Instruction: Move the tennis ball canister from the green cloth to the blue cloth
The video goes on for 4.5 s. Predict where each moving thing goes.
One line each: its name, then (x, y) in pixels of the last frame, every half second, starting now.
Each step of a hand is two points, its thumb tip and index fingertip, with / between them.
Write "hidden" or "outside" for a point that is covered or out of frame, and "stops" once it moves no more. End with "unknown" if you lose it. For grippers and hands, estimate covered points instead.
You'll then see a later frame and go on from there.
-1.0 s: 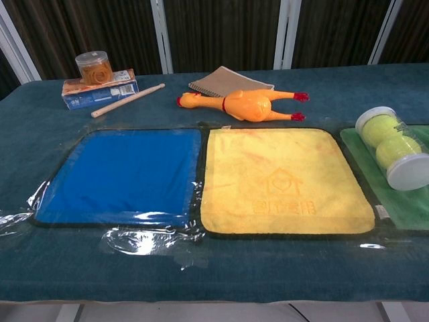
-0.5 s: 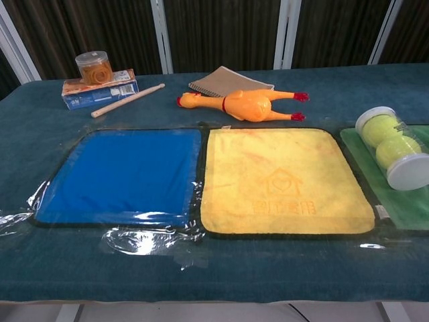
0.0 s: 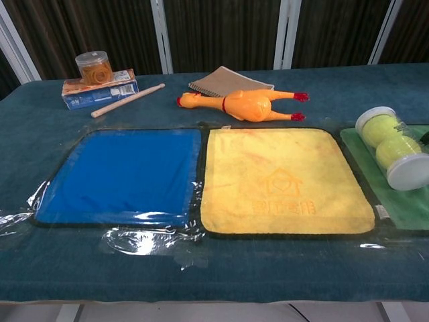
clear tennis ball canister: (393, 148) (380, 148) (343, 147) (315, 146) (287, 146) (253, 145) (216, 144) (182, 144) (166, 144) (155, 144)
five-fingered robot hand: (428, 182)/(420, 142) (426, 181)/(403, 142) (392, 176)/(365, 140) (359, 173)/(334, 139) (329, 172)/(306, 139) (293, 170)/(272, 139) (256, 169)/(239, 138) (226, 170)/(211, 139) (208, 173)/(191, 138) (200, 174)/(183, 136)

